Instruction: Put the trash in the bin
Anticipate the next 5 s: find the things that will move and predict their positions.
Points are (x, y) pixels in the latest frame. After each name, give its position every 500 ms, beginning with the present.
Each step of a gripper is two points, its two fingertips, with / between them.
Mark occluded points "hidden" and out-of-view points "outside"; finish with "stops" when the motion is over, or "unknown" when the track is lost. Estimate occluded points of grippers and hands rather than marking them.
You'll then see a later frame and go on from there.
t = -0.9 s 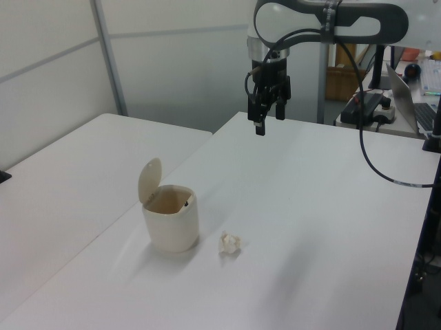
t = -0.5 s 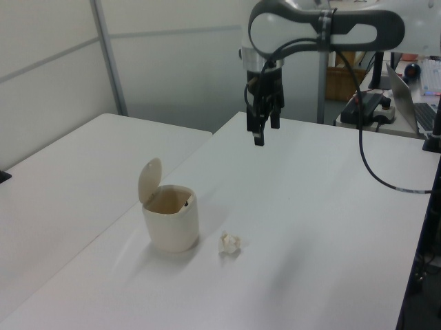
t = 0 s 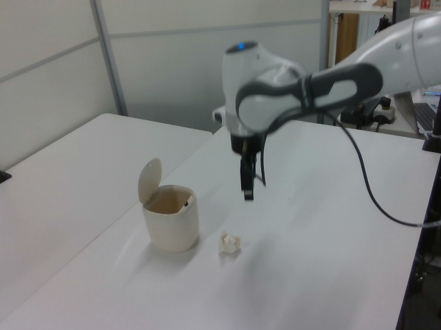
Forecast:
crumpled white paper ball: (229, 243) (229, 243) (229, 243) (223, 228) (205, 194) (179, 179) hidden hidden hidden hidden hidden
gripper: (252, 177)/(249, 197) (236, 221)/(236, 244) (230, 236)/(230, 257) (224, 233)/(223, 243) (205, 186)/(201, 195) (179, 173)/(171, 183) (187, 173)/(171, 191) (234, 154)/(217, 172) (257, 131)/(239, 148) (262, 133)/(244, 150) (265, 132)/(246, 149)

